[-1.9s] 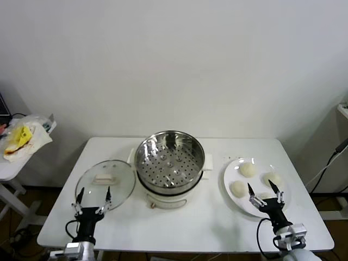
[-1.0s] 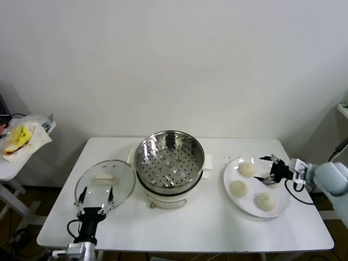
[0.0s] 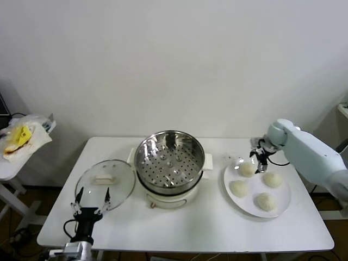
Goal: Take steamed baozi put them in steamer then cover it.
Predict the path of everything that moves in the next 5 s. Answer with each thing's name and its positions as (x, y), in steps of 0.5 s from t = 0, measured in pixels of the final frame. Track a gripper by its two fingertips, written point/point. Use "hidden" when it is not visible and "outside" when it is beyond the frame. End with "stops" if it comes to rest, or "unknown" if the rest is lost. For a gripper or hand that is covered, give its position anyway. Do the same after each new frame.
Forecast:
white baozi: (248, 170) (247, 170) (246, 166) (243, 155) (217, 127) (187, 130) (174, 147) (173, 151) stops
robot's left gripper: (82, 188)/(107, 188) (82, 188)/(107, 189) (82, 190)/(107, 191) (82, 191)/(106, 193) (81, 196)/(106, 197) (83, 197)/(108, 198) (83, 197)/(108, 198) (83, 197)/(108, 198) (83, 198)/(108, 199) stops
robot's right gripper: (248, 158)/(252, 174) (245, 162)/(250, 178) (244, 163)/(249, 176) (237, 144)/(245, 157) (205, 117)/(219, 125) (171, 132)/(187, 135) (165, 150)/(181, 151) (162, 151)/(181, 152) (165, 141)/(185, 143) (199, 129)/(214, 145) (237, 152)/(244, 171)

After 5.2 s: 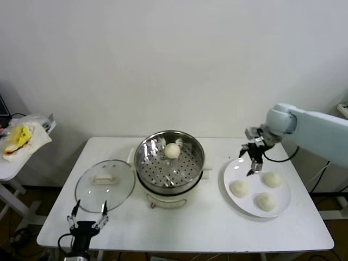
white baozi: (239, 189) (239, 189) (239, 187) (239, 185) (227, 166) (205, 132) (172, 135) (158, 156) (156, 166) stops
robot's left gripper: (80, 200)/(105, 201) (77, 204)/(103, 205) (78, 206)/(103, 207) (78, 206)/(104, 207) (83, 205)/(108, 207) (91, 205)/(116, 207) (90, 208)/(115, 211) (88, 207)/(113, 209) stops
robot's right gripper: (240, 162)/(246, 181) (241, 177)/(246, 195) (236, 180)/(240, 198) (238, 180)/(241, 195) (234, 151)/(237, 166) (204, 118)/(206, 134) (166, 129)/(168, 145) (157, 154)/(159, 170) (157, 158)/(158, 177) (167, 148)/(170, 166) (216, 146)/(222, 165)

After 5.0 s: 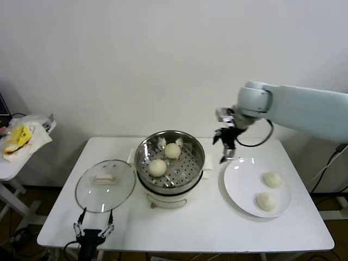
white baozi: (266, 202) (266, 202) (266, 202) (266, 202) (263, 197) (254, 172) (222, 145) (189, 157) (176, 175) (177, 179) (177, 179)
robot's left gripper: (86, 208)/(110, 210) (82, 212)/(108, 212) (82, 213)/(107, 214) (82, 215)/(107, 215) (82, 216)/(107, 216) (83, 215)/(108, 216) (88, 215)/(112, 216) (88, 217)/(113, 218) (85, 218)/(110, 220) stops
robot's right gripper: (220, 147)/(226, 166) (259, 179)/(267, 199) (268, 192)/(275, 212) (262, 192)/(270, 212) (260, 192)/(267, 209) (246, 162)/(257, 176) (208, 140)/(226, 145) (174, 160)/(192, 158) (165, 180)/(184, 176) (167, 183)/(188, 179) (164, 174)/(186, 171)

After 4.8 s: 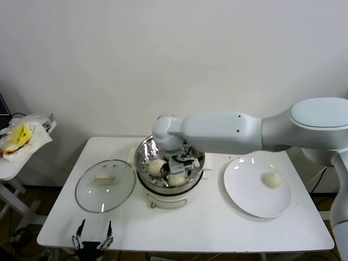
white baozi: (272, 179) (272, 179) (272, 179) (272, 179) (272, 179) (272, 179) (268, 175) (250, 152) (228, 129) (196, 135) (185, 152)
robot's left gripper: (84, 220)/(109, 221) (85, 218)/(110, 220) (86, 215)/(111, 216) (85, 217)/(110, 218) (82, 217)/(108, 218) (83, 217)/(108, 219) (85, 216)/(110, 218) (88, 215)/(113, 217) (103, 211)/(127, 214) (110, 211)/(134, 216) (110, 208)/(134, 213)
robot's right gripper: (166, 180)/(188, 176) (169, 157)/(191, 161) (217, 135)/(227, 153) (259, 155)/(265, 174) (272, 168)/(278, 186) (270, 171)/(275, 188) (269, 172)/(274, 187) (260, 158)/(263, 171) (225, 122)/(227, 136) (193, 129)/(194, 143) (185, 147)/(186, 161)

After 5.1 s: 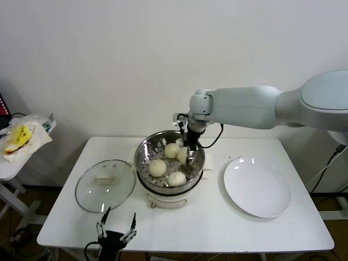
white baozi: (184, 155) (186, 163) stops
robot's left gripper: (110, 208)/(134, 213) (110, 209)/(134, 215) (107, 210)/(131, 215) (98, 202)/(123, 206) (88, 194)/(113, 197) (75, 186)/(101, 192) (84, 176)/(96, 189) (101, 169)/(106, 183) (103, 167)/(107, 180) (102, 162)/(105, 174) (104, 165)/(106, 171)
robot's right gripper: (185, 150)/(187, 164) (186, 153)/(187, 171) (185, 141)/(186, 159) (189, 119)/(186, 138) (206, 112)/(195, 129) (228, 121)/(211, 134) (255, 148)/(236, 154) (268, 166)/(248, 169) (272, 172)/(252, 175) (273, 175)/(253, 178) (270, 175)/(251, 178)

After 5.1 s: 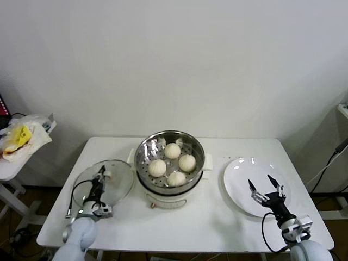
glass lid with white handle: (103, 185) (95, 180) (84, 172) (93, 160) (123, 153) (147, 154) (170, 156) (170, 157) stops
white and yellow plastic bag: (26, 139) (26, 139) (26, 139) (26, 139) (25, 137) (25, 134) (24, 130) hidden hidden hidden hidden
robot's left gripper: (104, 166)/(105, 170) (96, 163)/(96, 164) (81, 157)/(82, 158) (84, 140)/(85, 141) (126, 129)/(126, 130) (163, 132)/(163, 133) (171, 136)/(171, 137) (170, 138)/(170, 139) (170, 140)/(170, 142) (170, 140)/(171, 142) (164, 138)/(167, 150)
robot's right gripper: (270, 175)/(250, 178) (270, 173)/(250, 177) (270, 173)/(250, 176) (268, 172)/(249, 175) (268, 170)/(248, 173) (275, 172)/(255, 176) stops

